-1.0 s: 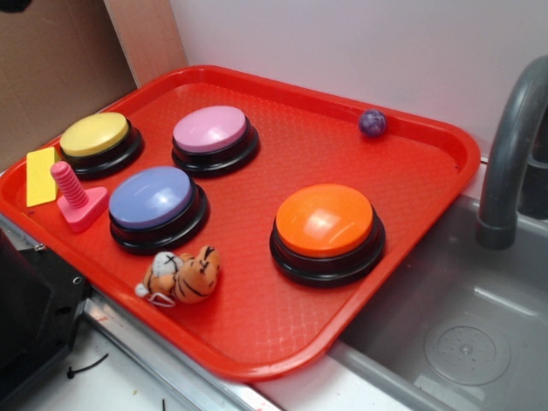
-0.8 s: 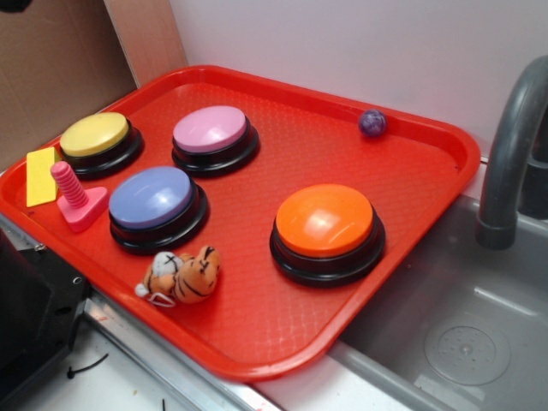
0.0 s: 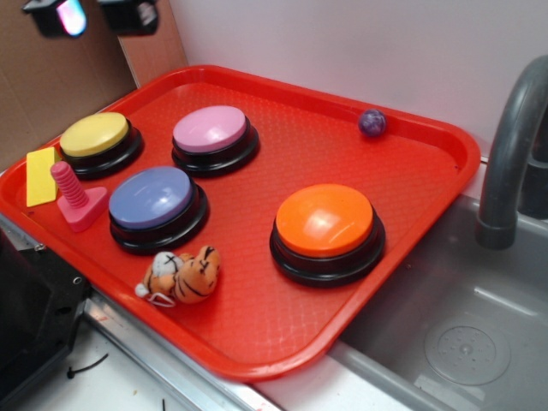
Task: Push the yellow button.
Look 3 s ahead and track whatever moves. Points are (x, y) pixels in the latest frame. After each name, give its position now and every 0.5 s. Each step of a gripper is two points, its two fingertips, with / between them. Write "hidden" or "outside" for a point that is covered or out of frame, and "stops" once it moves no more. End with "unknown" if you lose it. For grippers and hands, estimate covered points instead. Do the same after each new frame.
robot's right gripper: (67, 36)/(128, 33) (4, 95)/(61, 92) (58, 112)/(109, 113) (70, 122)/(120, 125) (42, 126)/(93, 132) (37, 108)/(88, 113) (44, 91)/(95, 98)

